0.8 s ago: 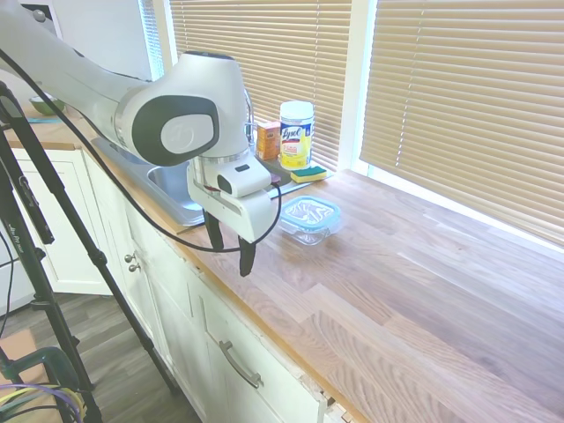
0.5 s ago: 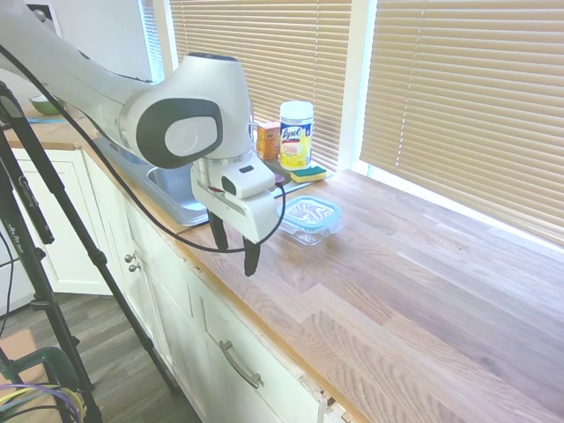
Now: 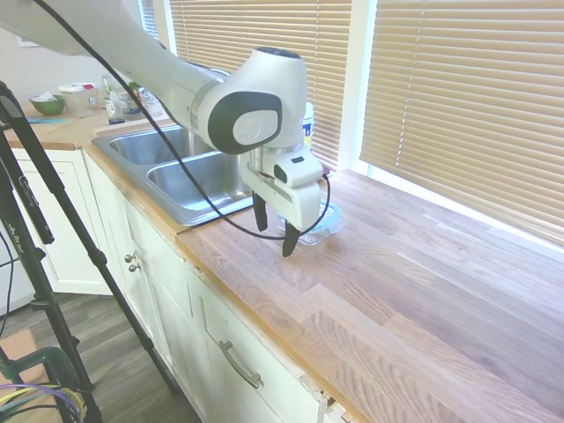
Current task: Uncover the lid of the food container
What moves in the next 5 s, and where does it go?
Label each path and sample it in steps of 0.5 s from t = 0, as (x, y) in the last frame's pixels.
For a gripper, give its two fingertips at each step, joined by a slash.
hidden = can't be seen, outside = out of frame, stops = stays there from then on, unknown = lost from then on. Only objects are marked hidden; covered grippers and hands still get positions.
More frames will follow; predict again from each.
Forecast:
gripper: (285, 254)/(263, 232) (278, 213)/(256, 197) (272, 186)/(248, 181) (279, 177)/(258, 186) (270, 178)/(253, 196) (280, 188)/(268, 207) (293, 187)/(283, 206) (294, 185)/(286, 205) (292, 189)/(284, 211) (292, 192)/(283, 213) (288, 193)/(282, 205)

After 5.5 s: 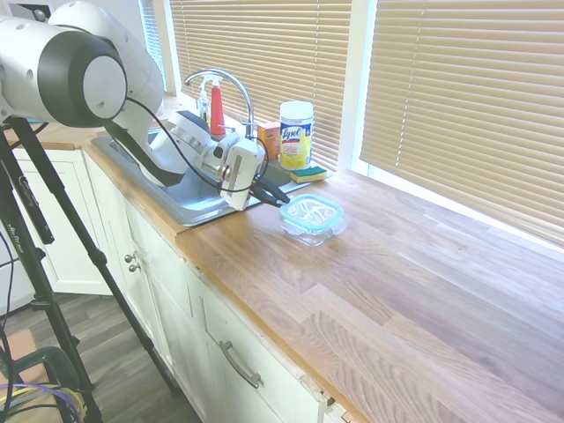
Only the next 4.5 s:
clear lid with blue rim: (312, 213) (311, 211) (317, 206) (331, 202) (346, 198) (364, 216) (362, 236) (358, 254) (357, 264) (357, 266)
gripper: (286, 199)/(284, 202) (283, 200)/(283, 200) (293, 182)/(293, 182) (315, 160)/(315, 160) (345, 160)/(345, 160) (369, 183)/(369, 183) (370, 219)/(370, 219) (367, 261)/(367, 261) (368, 263)/(368, 263) (376, 263)/(369, 258)

